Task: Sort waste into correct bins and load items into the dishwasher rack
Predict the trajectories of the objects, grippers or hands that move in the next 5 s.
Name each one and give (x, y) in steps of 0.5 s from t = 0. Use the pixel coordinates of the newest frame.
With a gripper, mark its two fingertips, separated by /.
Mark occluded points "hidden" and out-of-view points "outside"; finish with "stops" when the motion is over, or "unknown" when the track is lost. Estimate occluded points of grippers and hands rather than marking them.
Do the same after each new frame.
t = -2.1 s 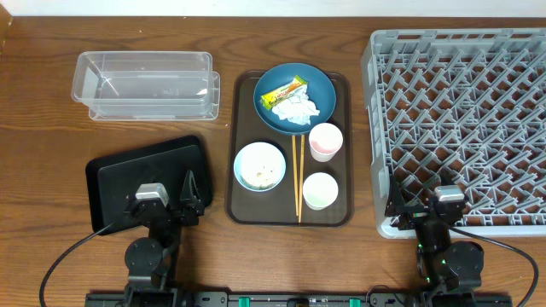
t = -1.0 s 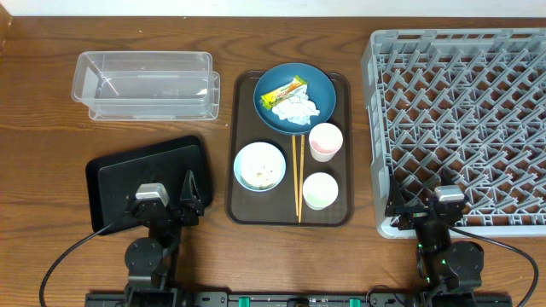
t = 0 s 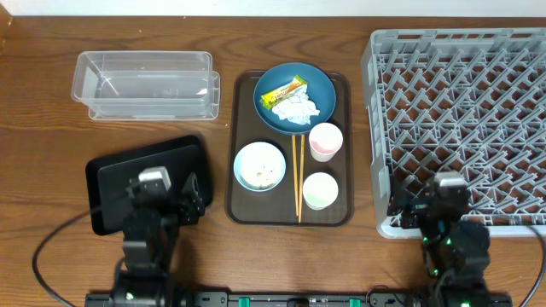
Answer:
crumpled white napkin: (296, 107) (296, 107) (296, 107) (296, 107) (296, 107) (296, 107) hidden (298, 107) (299, 107) (276, 72) (223, 83)
yellow snack wrapper: (283, 92) (283, 92) (283, 92) (283, 92) (283, 92) (283, 92) hidden hidden hidden (288, 94) (293, 100)
robot's left gripper: (162, 181)/(194, 175) (178, 199)/(210, 192) (187, 170)/(218, 163) (223, 101)/(256, 104) (262, 59)/(291, 70) (293, 99)/(313, 111) (299, 103)/(314, 113) (296, 101)/(313, 111) (302, 108)/(305, 110) (264, 72)/(268, 73) (193, 61)/(197, 61)
robot's right gripper: (393, 175)/(439, 172) (396, 166)/(444, 164) (392, 162)/(439, 158) stops

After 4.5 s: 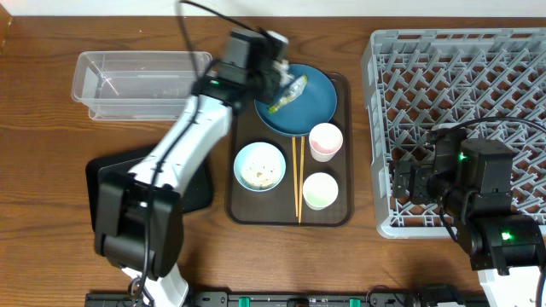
crumpled white napkin: (276, 72) (223, 83) (169, 94) (168, 93) (167, 93) (167, 93) (167, 93) (167, 93) (167, 93) (167, 93) hidden
yellow snack wrapper: (288, 94) (293, 100) (298, 106) (298, 106) (298, 106) (298, 106) (299, 108) (301, 102) (232, 85) (189, 80) (186, 89)
robot's left gripper: (264, 72)/(268, 73) (193, 61)/(197, 61) (162, 63)/(195, 62) (248, 73)/(281, 84) (268, 99)/(298, 110) (276, 105)/(302, 115) (285, 109)/(298, 115) (288, 102)/(289, 103) (211, 52)/(212, 52) (166, 67)/(182, 66) (168, 105)/(206, 103)

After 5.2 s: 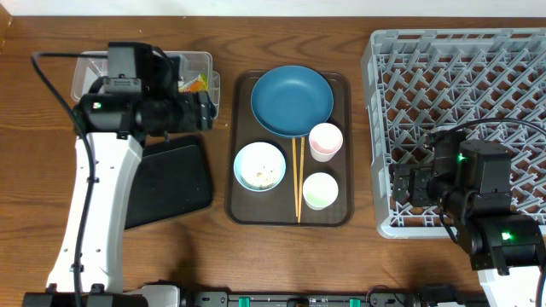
light blue bowl: (259, 166) (259, 166) (259, 166) (259, 166) (258, 166) (253, 164) (222, 158) (176, 164) (159, 169) (155, 162) (155, 157)
rice and food scraps: (260, 171) (260, 171) (260, 171) (260, 171) (259, 171) (254, 169) (223, 164) (175, 170) (154, 184) (149, 188) (151, 187)
robot's left gripper: (183, 118)/(217, 114) (244, 148)/(278, 150) (273, 165)/(299, 167) (281, 170)/(290, 171) (283, 171)/(284, 171) (277, 170)/(278, 170) (244, 151)/(245, 151) (192, 152)/(193, 152) (155, 156)/(155, 155) (147, 148)/(146, 148) (145, 146)/(145, 146)

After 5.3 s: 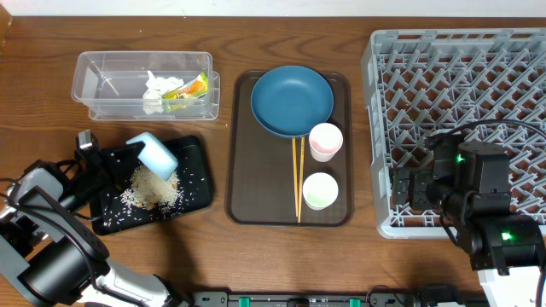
light blue bowl: (154, 156) (151, 154) (184, 153) (217, 152) (254, 162) (261, 166) stops
pale green cup: (320, 191) (320, 191) (320, 191) (320, 191) (320, 191) (320, 191) (320, 191) (316, 194) (282, 142) (296, 117) (322, 131)
robot's left gripper: (144, 145)/(143, 144) (142, 143)/(141, 142) (151, 135)/(150, 134) (229, 146)/(230, 146) (275, 166)/(276, 166) (266, 174)/(284, 176) (275, 156)/(295, 161) (304, 195)/(305, 195) (267, 145)/(268, 145) (286, 123)/(286, 123) (313, 138)/(313, 137)
robot's right gripper: (391, 172)/(438, 169) (391, 172)/(438, 169) (391, 172)/(438, 169) (391, 172)/(438, 169) (391, 174)/(438, 171) (393, 175)/(441, 172) (394, 175)/(442, 173) (395, 176)/(442, 174) (408, 167)/(458, 168) (341, 164)/(365, 141) (335, 158)/(347, 124)

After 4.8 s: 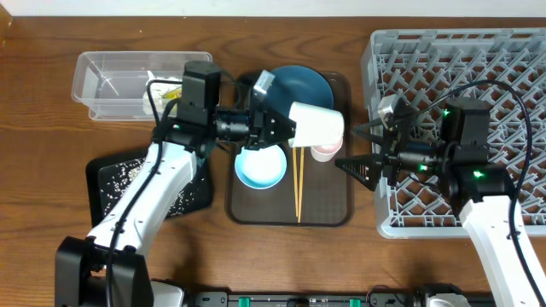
pale green cup: (316, 125) (332, 139) (333, 139) (333, 139) (334, 138) (342, 138) (348, 138) hidden hidden hidden (544, 177)
robot's left gripper: (304, 131)/(304, 130) (319, 143)/(320, 143) (320, 144)/(320, 144) (320, 145)/(320, 145) (320, 145)/(320, 145) (317, 147)/(322, 143) (251, 153)/(268, 150) (213, 153)/(234, 150) stops
robot's right gripper: (336, 161)/(351, 131) (336, 159)/(343, 121) (330, 161)/(335, 127) (331, 157)/(334, 130) (331, 156)/(334, 131) (331, 153)/(336, 130) (363, 140)/(383, 132) (496, 121)/(529, 129) outside outside outside

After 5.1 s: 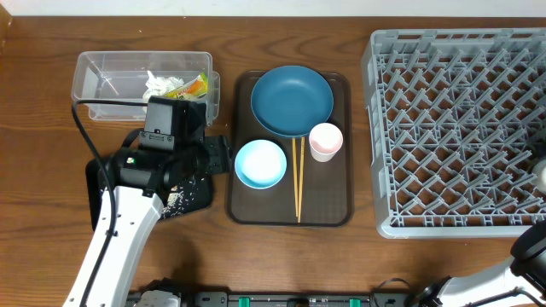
pink cup: (325, 142) (325, 142) (325, 142) (325, 142) (325, 145) (319, 147) (299, 104) (312, 113) (325, 121) stops
robot's left gripper: (211, 155)/(233, 152) (210, 155)/(234, 151) (256, 112)/(279, 115) (300, 127)/(321, 133) (310, 145)/(318, 146) (309, 144)/(310, 144) (284, 110)/(284, 109) (296, 119)/(297, 118) (310, 130)/(310, 129) stops
robot's right gripper: outside (535, 144)/outside (475, 110)/(515, 131) (457, 114)/(499, 130) (456, 116)/(499, 133) (454, 118)/(500, 136) (390, 130)/(413, 115) (349, 159)/(354, 128) (340, 157)/(345, 119) (330, 153)/(331, 114) (326, 143)/(327, 114)

